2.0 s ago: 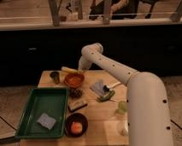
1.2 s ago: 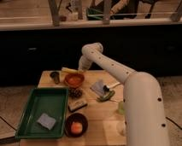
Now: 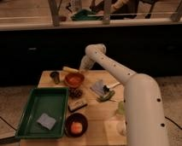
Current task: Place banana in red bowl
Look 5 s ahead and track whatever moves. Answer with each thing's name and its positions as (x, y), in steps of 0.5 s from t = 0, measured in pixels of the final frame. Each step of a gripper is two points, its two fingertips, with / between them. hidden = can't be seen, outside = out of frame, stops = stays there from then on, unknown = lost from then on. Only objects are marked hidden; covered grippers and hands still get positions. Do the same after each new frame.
yellow banana: (73, 70) (73, 70) (73, 70) (73, 70) (73, 69) (72, 69) (72, 69) (72, 69) (71, 71) (69, 73) (68, 75)
robot's right gripper: (80, 73)/(80, 72) (80, 73)/(80, 72) (80, 73)/(80, 72) (80, 73)/(80, 72) (80, 73)/(80, 72) (80, 73)/(80, 72) (80, 72)/(80, 72) (80, 72)/(80, 71) (79, 73)/(79, 72) (77, 76)/(77, 75) (76, 82)/(75, 73)

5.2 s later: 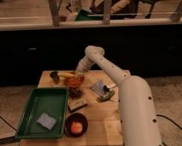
yellow banana: (67, 75) (70, 81) (71, 80) stops

